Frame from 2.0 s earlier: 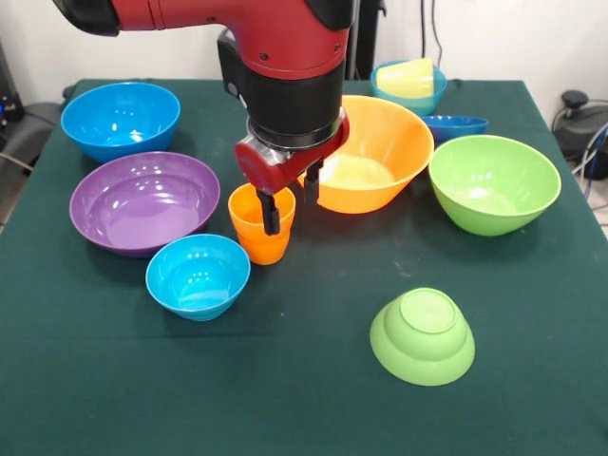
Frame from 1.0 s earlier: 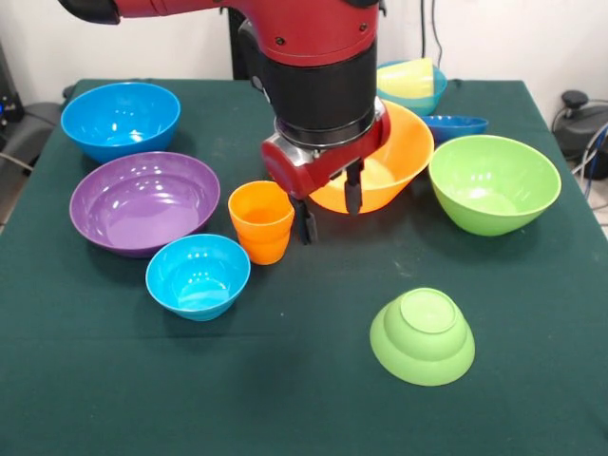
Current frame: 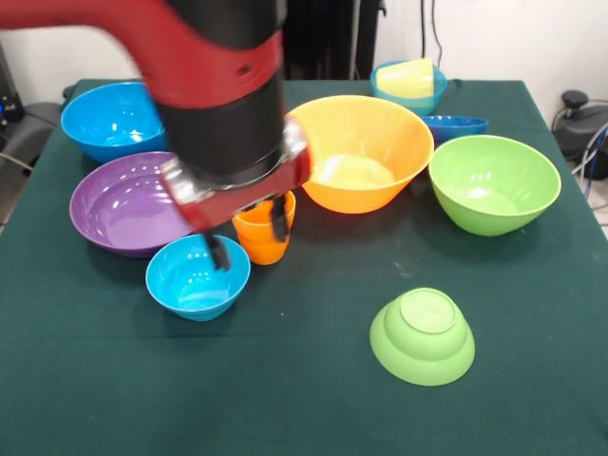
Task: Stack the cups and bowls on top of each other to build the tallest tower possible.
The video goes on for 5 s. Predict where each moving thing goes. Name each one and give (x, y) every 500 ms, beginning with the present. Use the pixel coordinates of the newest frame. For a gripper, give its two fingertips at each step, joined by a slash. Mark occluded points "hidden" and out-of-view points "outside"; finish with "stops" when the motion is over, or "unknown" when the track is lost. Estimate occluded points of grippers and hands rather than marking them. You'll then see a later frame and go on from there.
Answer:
gripper: (289, 237)/(246, 259) (223, 291)/(178, 308) (208, 252)/(162, 270) (163, 212)/(114, 229) (148, 232)/(98, 248) (194, 244)/(150, 260) (230, 235)/(191, 253) (241, 225)/(203, 244) (236, 212)/(198, 230) (226, 202)/(188, 220) (230, 199)/(193, 217)

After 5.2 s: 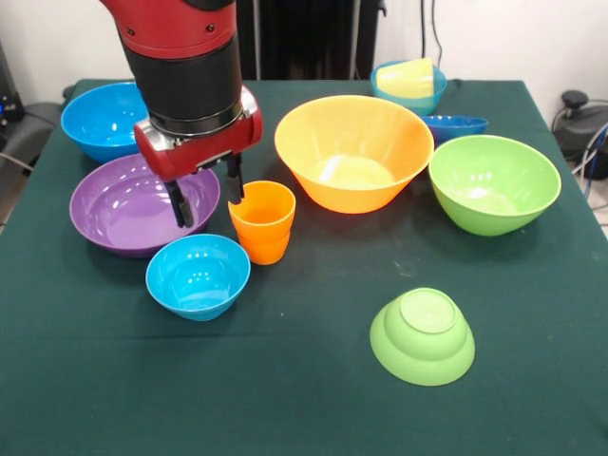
gripper: (235, 203)/(199, 220) (226, 209)/(190, 225) (229, 214)/(193, 230) (240, 200)/(206, 216) (247, 187)/(215, 203) (250, 189)/(218, 205) (251, 190)/(220, 205) (250, 190)/(219, 205) (250, 191)/(220, 207) (255, 200)/(224, 215) (263, 204)/(234, 219)

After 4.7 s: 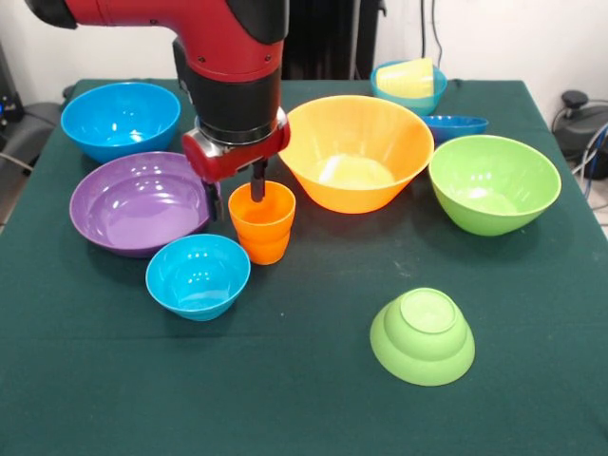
orange cup: (262, 221) (263, 221) (264, 219) (267, 210) (269, 209) (277, 210) (293, 209) (297, 199) (297, 167) (299, 133) (305, 116)
gripper: (257, 201)/(227, 216) (265, 205)/(237, 221) (261, 207)/(234, 222) (249, 222)/(249, 222) (251, 222)/(251, 222) (256, 222)/(256, 222) (272, 220)/(272, 220) (276, 211)/(276, 211) (272, 178)/(272, 178) (281, 138)/(281, 138) (281, 124)/(281, 124)

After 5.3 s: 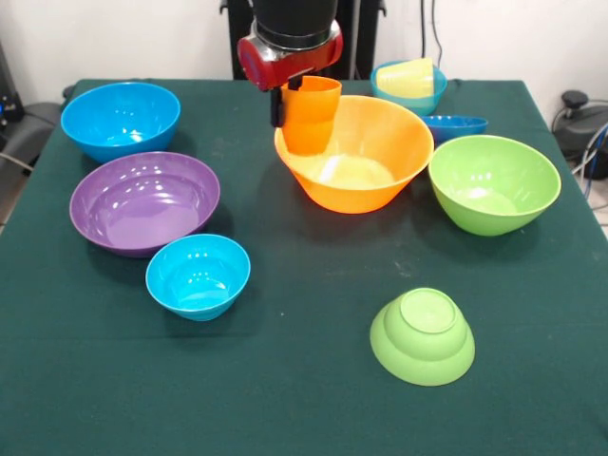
orange cup: (310, 114) (320, 113) (312, 110) (314, 117) (326, 122) (331, 117) (343, 118) (351, 120) (351, 122) (353, 127) (357, 130)
gripper: (287, 122)/(287, 122) (299, 121)/(299, 121) (290, 117)/(290, 117) (294, 124)/(294, 124) (308, 130)/(308, 130) (309, 123)/(309, 123) (322, 124)/(322, 124) (332, 128)/(332, 128) (333, 128)/(333, 128) (331, 133)/(331, 133) (336, 135)/(336, 135)

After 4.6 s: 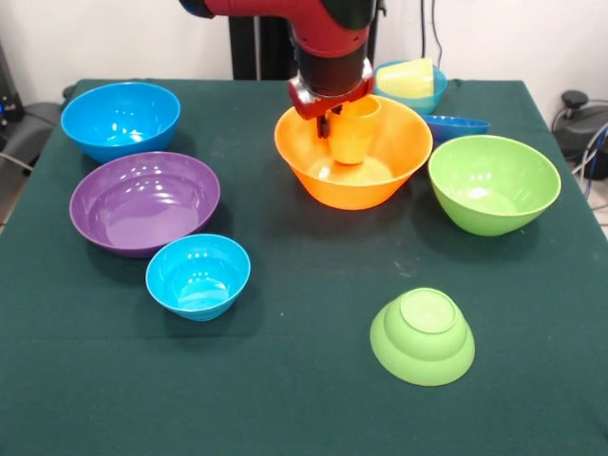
orange cup: (353, 128) (358, 130) (363, 133) (368, 141) (369, 152) (368, 165) (365, 170) (364, 172) stops
gripper: (333, 134)/(333, 134) (337, 135)/(337, 135) (344, 140)/(344, 140) (351, 150)/(351, 150) (351, 162)/(351, 162) (347, 173)/(347, 173) (344, 181)/(344, 181) stops

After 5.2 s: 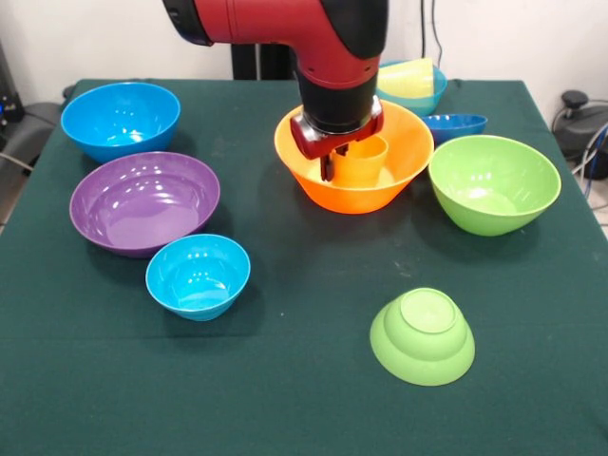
orange cup: (358, 169) (351, 164) (349, 166) (345, 168) stops
gripper: (338, 178)/(338, 178) (331, 171)/(331, 171) (331, 171)/(325, 174) (342, 168)/(314, 179) (341, 166)/(314, 178) (332, 144)/(303, 155) (325, 122)/(294, 132) (317, 117)/(285, 128) (291, 131)/(257, 142) (279, 146)/(244, 156) (280, 175)/(245, 185)

